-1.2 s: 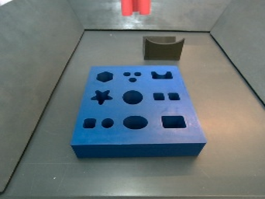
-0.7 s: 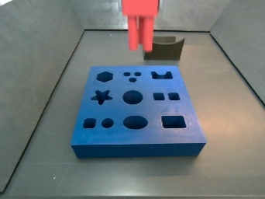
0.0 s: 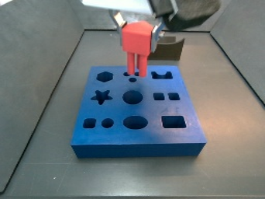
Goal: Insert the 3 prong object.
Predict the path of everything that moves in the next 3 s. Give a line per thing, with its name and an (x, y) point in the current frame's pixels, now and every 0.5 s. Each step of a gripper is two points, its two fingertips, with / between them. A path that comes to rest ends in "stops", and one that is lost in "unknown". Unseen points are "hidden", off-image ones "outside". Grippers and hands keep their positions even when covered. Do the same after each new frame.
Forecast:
red three-prong peg: (137, 44) (135, 50) (133, 54) (130, 52) (131, 52) (131, 55) (131, 63)
robot gripper: (122, 44)/(153, 51) (122, 49)/(151, 57) (121, 51)/(148, 61) (120, 50)/(142, 58) (122, 51)/(140, 59) (123, 56)/(140, 64) (123, 65)/(139, 73)

